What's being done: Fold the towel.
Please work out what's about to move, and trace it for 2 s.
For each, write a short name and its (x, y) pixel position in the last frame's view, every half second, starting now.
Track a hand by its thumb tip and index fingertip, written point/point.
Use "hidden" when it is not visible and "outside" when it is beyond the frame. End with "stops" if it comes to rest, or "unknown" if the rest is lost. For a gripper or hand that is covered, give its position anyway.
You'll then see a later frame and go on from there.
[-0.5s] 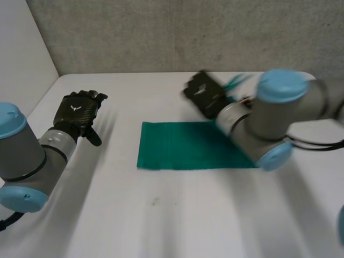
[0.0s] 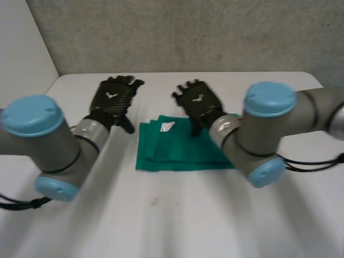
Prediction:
green towel: (191, 143) (191, 143) (190, 144) (186, 147) (183, 149)
left five-fingered robot hand: (132, 132)/(142, 82) (156, 165)/(168, 132) (144, 159)/(153, 134) (133, 158)/(144, 121) (125, 157)/(137, 111)
right five-fingered robot hand: (195, 134)/(174, 95) (245, 171)/(232, 134) (245, 171)/(234, 140) (215, 145)/(203, 124) (191, 125)/(178, 111)

